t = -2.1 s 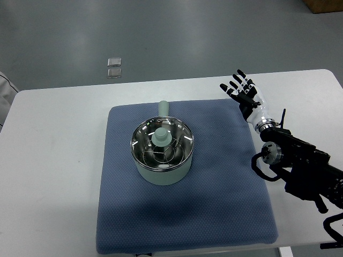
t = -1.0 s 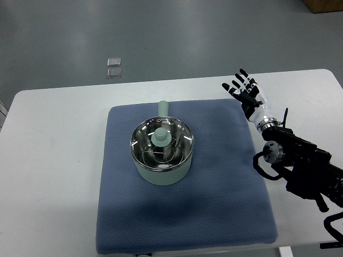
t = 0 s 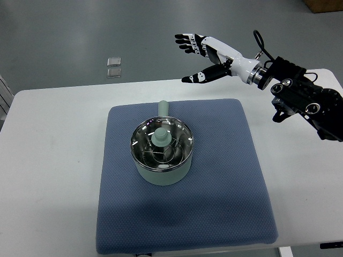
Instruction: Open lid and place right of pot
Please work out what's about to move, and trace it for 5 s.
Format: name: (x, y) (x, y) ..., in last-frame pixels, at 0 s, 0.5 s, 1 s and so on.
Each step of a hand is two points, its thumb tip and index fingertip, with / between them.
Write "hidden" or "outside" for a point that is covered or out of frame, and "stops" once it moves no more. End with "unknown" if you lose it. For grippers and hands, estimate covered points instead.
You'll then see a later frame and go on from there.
white and black robot hand: (182, 80)/(175, 36) (176, 122)/(133, 97) (189, 132)/(142, 128) (191, 138)/(146, 136) (196, 134)/(151, 133) (194, 136)/(148, 135) (192, 139)/(147, 135) (190, 140)/(147, 136) (185, 138)/(149, 135) (182, 137)/(147, 134) (182, 139)/(148, 135)

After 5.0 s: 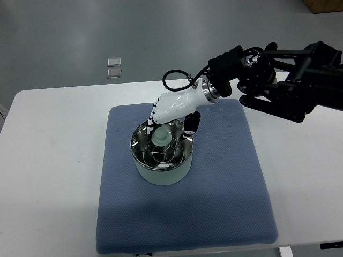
glass lid with green knob: (162, 143) (163, 143) (164, 144) (163, 145) (162, 144) (162, 144) (162, 144) (162, 143) (157, 135) (169, 130) (191, 128)
white and black robot hand: (182, 139)/(148, 135) (181, 137)/(150, 136) (177, 135)/(151, 136) (174, 136)/(151, 138) (173, 138)/(150, 138) (171, 137)/(151, 138) (169, 136)/(152, 138) (167, 134)/(152, 137) (163, 125)/(147, 128) (175, 122)/(160, 123) (197, 122)/(183, 121)

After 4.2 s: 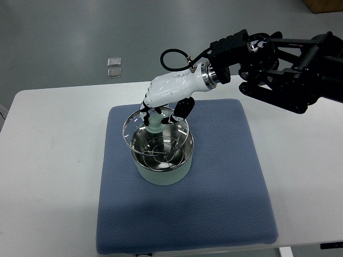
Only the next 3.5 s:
glass lid with green knob: (156, 131) (178, 129) (199, 128) (221, 126) stops
white and black robot hand: (162, 122)/(146, 125) (184, 122)/(169, 122) (206, 122)/(193, 120) (228, 122)/(216, 118) (225, 116)/(207, 97) (221, 98)/(204, 63) (230, 63)/(236, 32) (233, 72)/(246, 52)

